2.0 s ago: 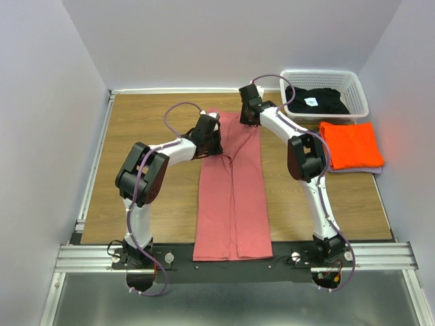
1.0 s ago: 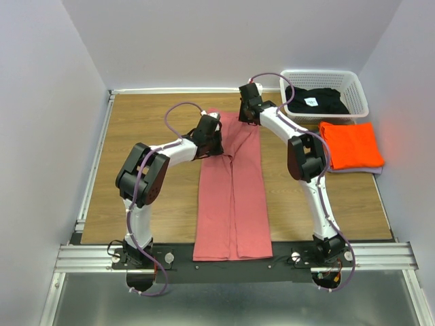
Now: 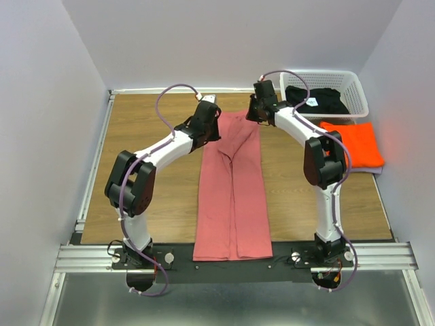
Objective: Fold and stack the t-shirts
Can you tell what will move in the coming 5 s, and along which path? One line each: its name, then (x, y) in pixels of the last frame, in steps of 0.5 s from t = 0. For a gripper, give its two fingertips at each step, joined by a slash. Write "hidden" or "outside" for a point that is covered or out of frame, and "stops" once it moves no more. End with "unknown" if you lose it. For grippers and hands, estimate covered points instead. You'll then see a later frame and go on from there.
pink t-shirt: (232, 187) (231, 186) (229, 185) (228, 185) (229, 182) (231, 164) stops
robot's left gripper: (216, 134)/(217, 134) (224, 150)/(224, 150) (216, 149)/(217, 149) (207, 129)/(217, 128) (177, 147)/(191, 147) (175, 155)/(189, 154) (177, 158)/(193, 158) (188, 183)/(202, 181) (185, 204)/(200, 200) (186, 209)/(201, 205) (189, 217)/(204, 215)
robot's right gripper: (247, 118)/(249, 118) (252, 125)/(254, 125) (253, 126)/(255, 126) (245, 119)/(251, 120) (232, 130)/(237, 131) (230, 110)/(236, 111) (245, 114)/(255, 116) (267, 193)/(278, 196) (268, 216)/(276, 219) (266, 218)/(271, 220) (270, 218)/(270, 218)

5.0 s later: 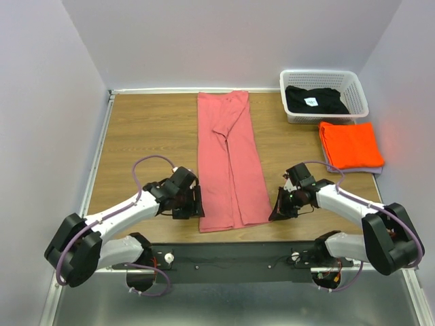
pink t-shirt: (231, 164) (231, 164) (231, 164) (230, 160) (228, 154) (227, 148) (226, 140) (225, 139) (225, 139) (225, 139) (226, 147)
robot's left gripper: (190, 217)/(204, 215) (197, 224)/(205, 224) (204, 226)/(209, 226) (204, 226)/(204, 226) (206, 233)/(206, 233) (200, 180)/(200, 180) (198, 142)/(198, 142) (194, 143)/(194, 143) (190, 144)/(200, 143) (222, 165)/(222, 165) (223, 177)/(223, 177)
robot's right gripper: (270, 218)/(270, 218) (270, 218)/(270, 218) (270, 218)/(270, 218) (270, 218)/(270, 218) (270, 224)/(270, 224) (263, 167)/(263, 167) (259, 143)/(259, 143) (256, 141)/(256, 141) (251, 140)/(257, 140) (232, 147)/(232, 147) (229, 140)/(229, 140)

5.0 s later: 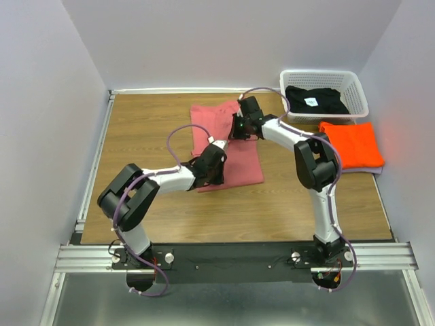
pink t-shirt: (226, 147) (224, 152) (222, 157) stops
robot's left gripper: (223, 179)/(223, 179) (212, 183)/(216, 183) (193, 174)/(200, 173) (197, 161)/(203, 160) (197, 143)/(203, 142) (194, 181)/(198, 181) (192, 195)/(194, 195) (198, 175)/(199, 174) (183, 170)/(183, 170) (166, 160)/(180, 155) (173, 170)/(187, 167)
robot's right gripper: (229, 138)/(229, 138) (234, 139)/(235, 139) (227, 182)/(228, 182) (227, 182)/(227, 183) (230, 186)/(230, 186) (240, 189)/(240, 189) (251, 192)/(251, 192) (242, 160)/(242, 161) (245, 163)/(246, 163) (249, 169)/(259, 172) (259, 193)/(271, 193)

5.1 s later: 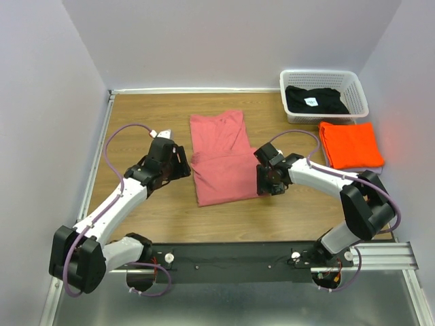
pink t-shirt: (224, 160) (224, 160) (224, 160) (223, 159) (220, 158) (220, 161) (220, 167) (226, 178) (224, 172) (222, 168) (220, 165)
robot's left gripper: (175, 172)/(190, 169) (182, 179)/(197, 177) (182, 183)/(197, 181) (183, 191)/(199, 190) (185, 202)/(197, 201) (189, 200)/(198, 200) (199, 202)/(199, 202) (202, 216)/(202, 216) (198, 188)/(198, 188) (195, 173)/(195, 173) (192, 157)/(192, 157)
robot's right gripper: (260, 193)/(271, 193) (259, 192)/(270, 192) (258, 192)/(267, 192) (254, 193)/(254, 193) (250, 195)/(250, 195) (250, 195)/(250, 195) (249, 199)/(249, 199) (261, 210)/(261, 210) (263, 178)/(263, 178) (255, 165)/(255, 165) (249, 154)/(249, 154)

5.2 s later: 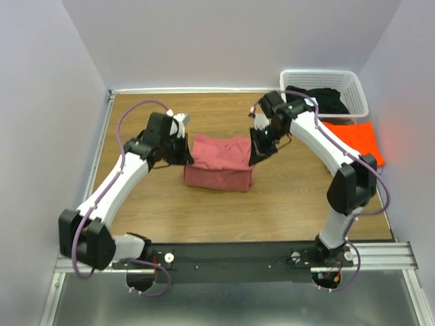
pink t-shirt: (220, 164) (225, 186) (226, 195) (224, 186) (223, 173) (227, 165) (230, 163) (231, 162) stops
robot's left gripper: (194, 162)/(194, 162) (203, 213)/(203, 213) (206, 216)/(206, 216) (195, 182)/(195, 182) (196, 155)/(196, 155) (204, 147)/(204, 147) (213, 138)/(213, 138) (204, 139)/(212, 139) (202, 124)/(210, 124) (225, 140)/(228, 140) (225, 136)/(228, 137)
robot's right gripper: (250, 165)/(250, 165) (258, 211)/(258, 211) (252, 205)/(252, 205) (255, 185)/(255, 185) (256, 164)/(256, 164) (258, 166)/(258, 166) (261, 170)/(261, 170) (262, 159)/(266, 162) (261, 143)/(267, 146) (252, 156)/(255, 159) (263, 150)/(265, 154)

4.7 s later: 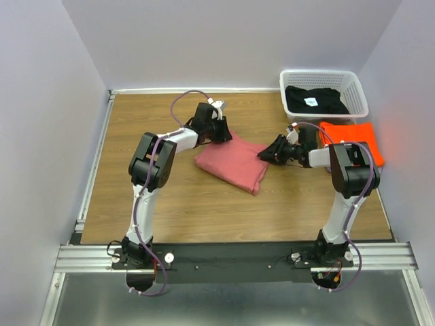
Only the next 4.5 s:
pink t-shirt: (232, 162) (234, 161) (236, 161) (241, 160) stops
robot's left gripper: (228, 137)/(231, 137) (219, 130)/(224, 130) (212, 136)/(216, 136) (213, 159)/(214, 159) (208, 158)/(212, 157) (222, 137)/(226, 136) (223, 141)/(227, 140) (219, 156)/(224, 156) (211, 172)/(215, 171) (192, 163)/(206, 163)
robot's right gripper: (258, 155)/(261, 158) (267, 143)/(269, 146) (230, 156)/(233, 159) (237, 175)/(239, 178) (251, 167)/(253, 170) (262, 140)/(264, 144) (267, 146)/(270, 151) (264, 170)/(267, 174) (267, 177)/(270, 182) (275, 152)/(281, 155)

